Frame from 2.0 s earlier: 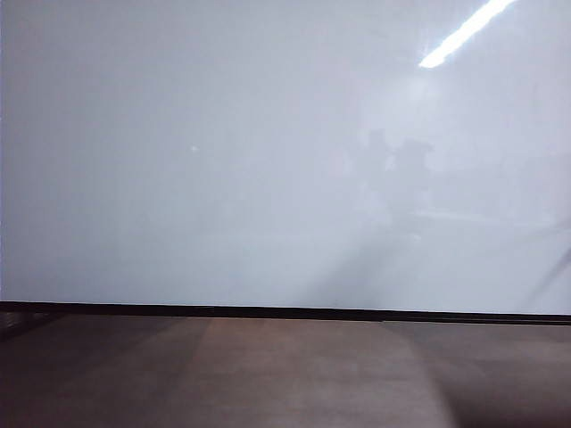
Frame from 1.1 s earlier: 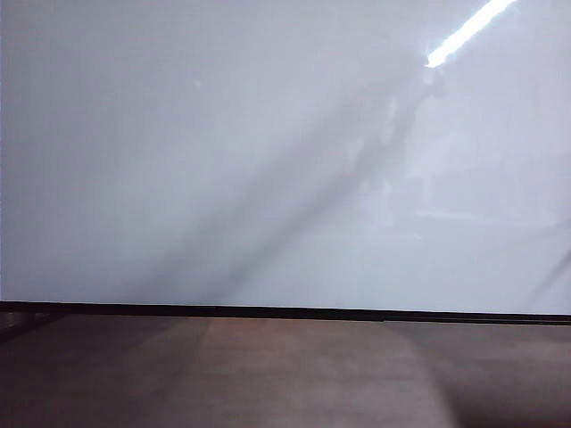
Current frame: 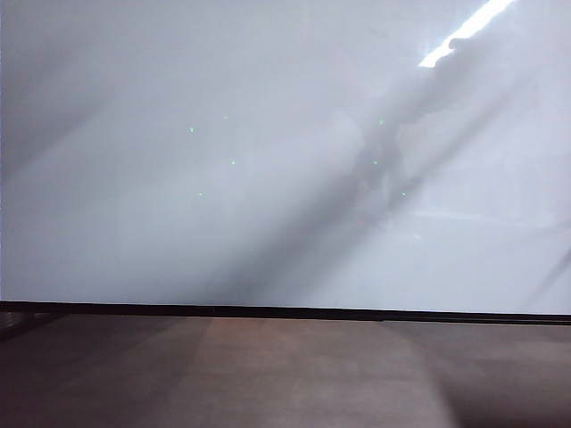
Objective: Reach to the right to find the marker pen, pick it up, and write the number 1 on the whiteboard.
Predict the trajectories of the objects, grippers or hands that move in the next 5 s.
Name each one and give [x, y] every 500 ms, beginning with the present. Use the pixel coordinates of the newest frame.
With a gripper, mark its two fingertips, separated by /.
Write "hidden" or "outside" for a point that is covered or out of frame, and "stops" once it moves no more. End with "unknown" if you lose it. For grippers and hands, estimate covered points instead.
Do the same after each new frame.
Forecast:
robot's left gripper: outside [316, 4]/[316, 4] [369, 51]/[369, 51] [384, 87]/[384, 87] [384, 86]/[384, 86] [367, 99]/[367, 99] stops

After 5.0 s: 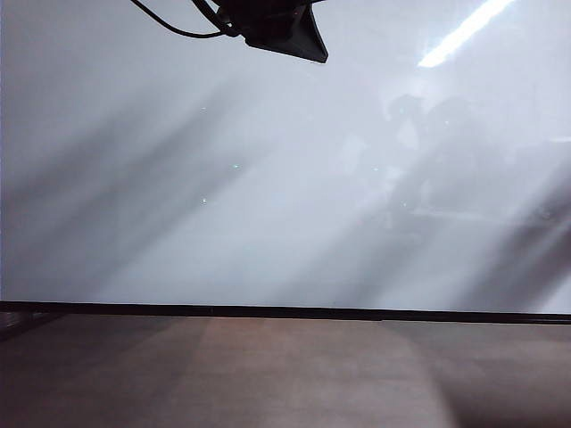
marker pen: hidden hidden hidden hidden hidden hidden [457, 2] [459, 3] [461, 4] [470, 14] [479, 25]
robot's left gripper: [366, 102]/[366, 102] [351, 73]/[351, 73] outside outside outside outside outside outside outside outside outside
robot's right gripper: outside outside outside outside outside outside outside outside outside [482, 6]/[488, 5] [485, 27]/[492, 25]

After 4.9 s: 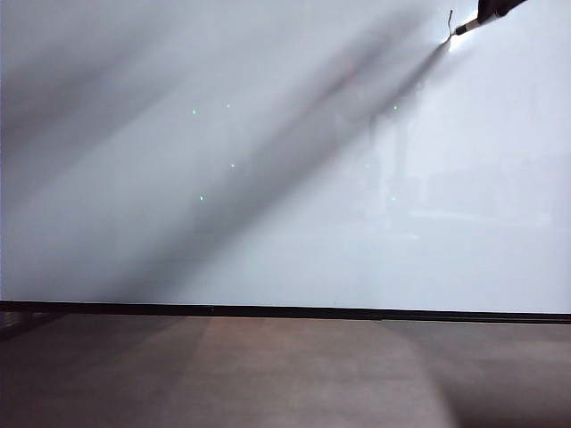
marker pen: [478, 22] [481, 36] [482, 61] hidden hidden hidden hidden hidden hidden [567, 134] [569, 129]
robot's left gripper: outside outside outside outside outside [322, 12]/[322, 12] [342, 47]/[342, 47] outside [35, 102]/[35, 102] [58, 258]/[58, 258] [54, 276]/[54, 276]
robot's right gripper: [485, 21]/[491, 20] [485, 32]/[492, 30] [486, 64]/[492, 63] outside outside outside outside outside outside outside outside

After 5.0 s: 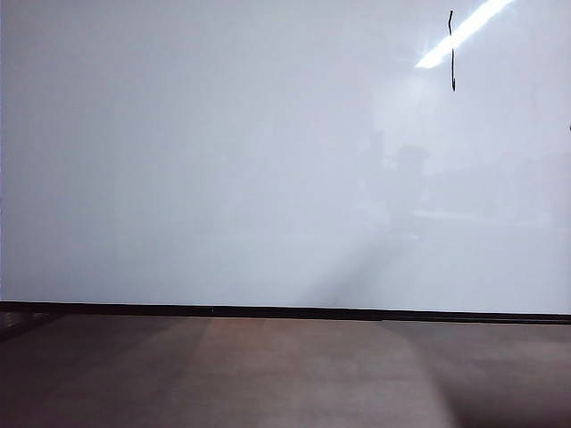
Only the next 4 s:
robot's left gripper: [54, 276]/[54, 276] outside outside stops

